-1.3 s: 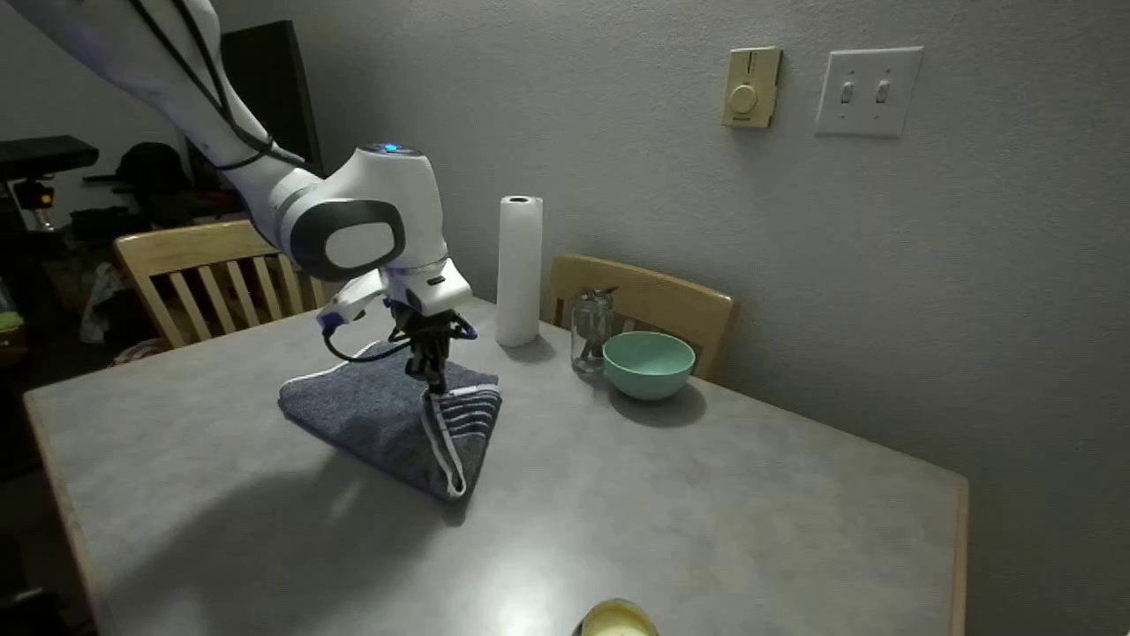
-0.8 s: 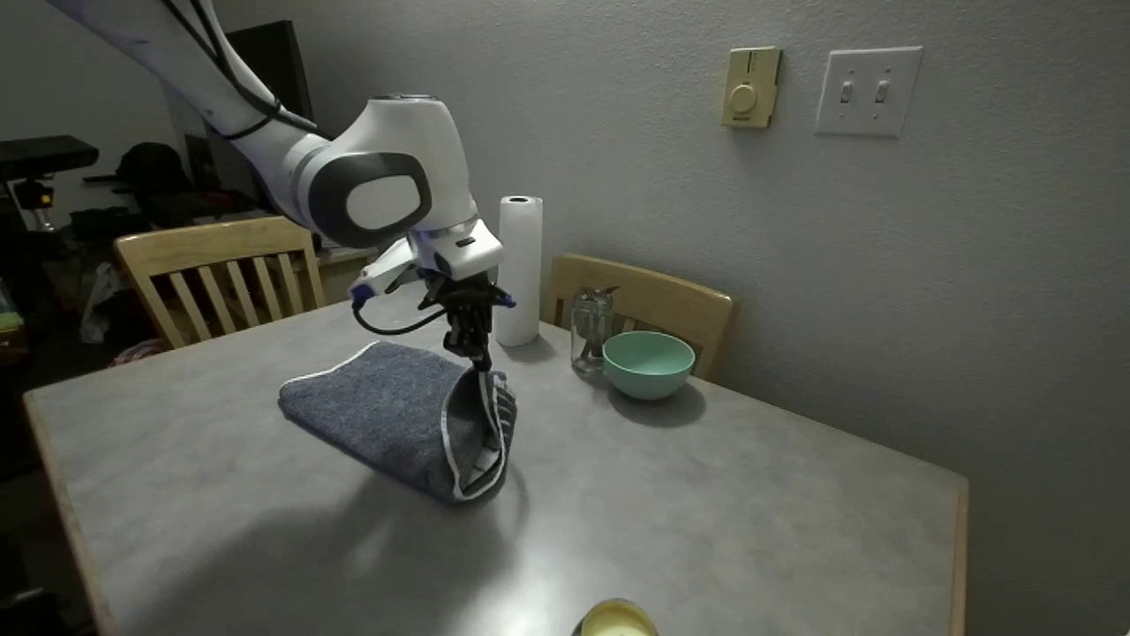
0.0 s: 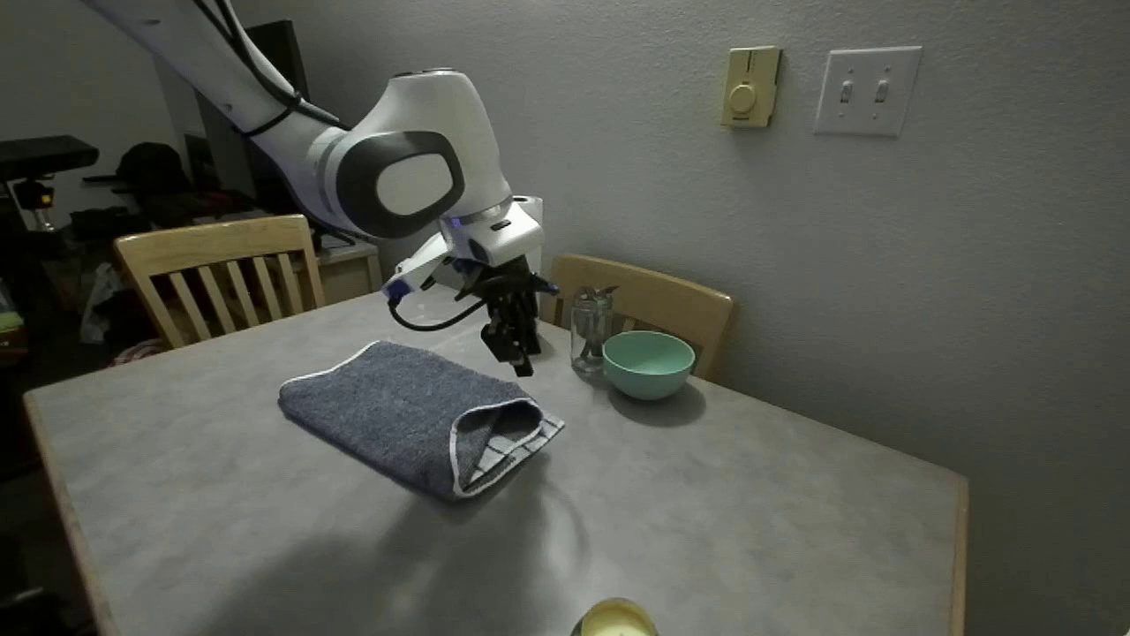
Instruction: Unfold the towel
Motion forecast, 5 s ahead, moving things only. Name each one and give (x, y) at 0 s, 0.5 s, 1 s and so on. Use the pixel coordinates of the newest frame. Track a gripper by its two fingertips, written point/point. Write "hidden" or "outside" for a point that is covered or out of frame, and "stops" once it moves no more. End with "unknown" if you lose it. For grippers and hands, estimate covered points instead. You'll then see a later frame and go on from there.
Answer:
gripper: (527, 372)/(533, 353) (467, 385)/(480, 349) (449, 405)/(460, 368) (472, 419)/(482, 379) (474, 430)/(482, 398) (487, 423)/(489, 412) (504, 419)/(504, 419) (506, 423)/(508, 406) (503, 421)/(508, 384) (499, 414)/(504, 376) (518, 421)/(523, 382)

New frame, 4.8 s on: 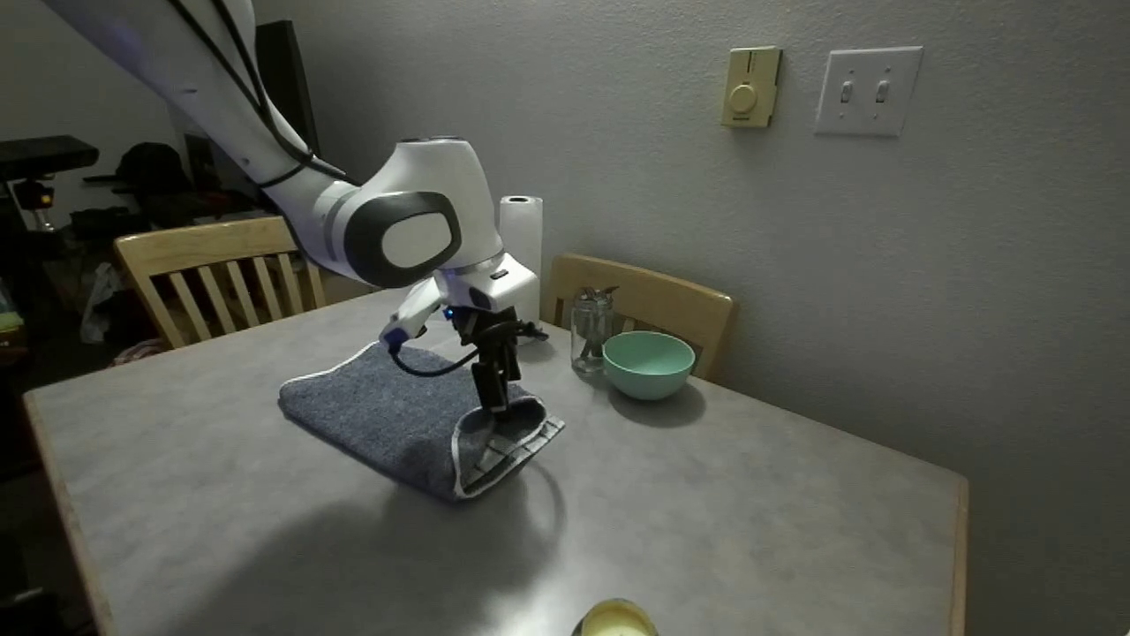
gripper: (508, 417)/(513, 379) (508, 415)/(514, 377) (480, 408)/(487, 372) (471, 420)/(479, 384) (474, 419)/(480, 388) (479, 412)/(482, 400) (493, 409)/(493, 408) (532, 417)/(532, 416) (525, 427)/(529, 412) (495, 400)/(496, 370) (471, 355)/(466, 329)

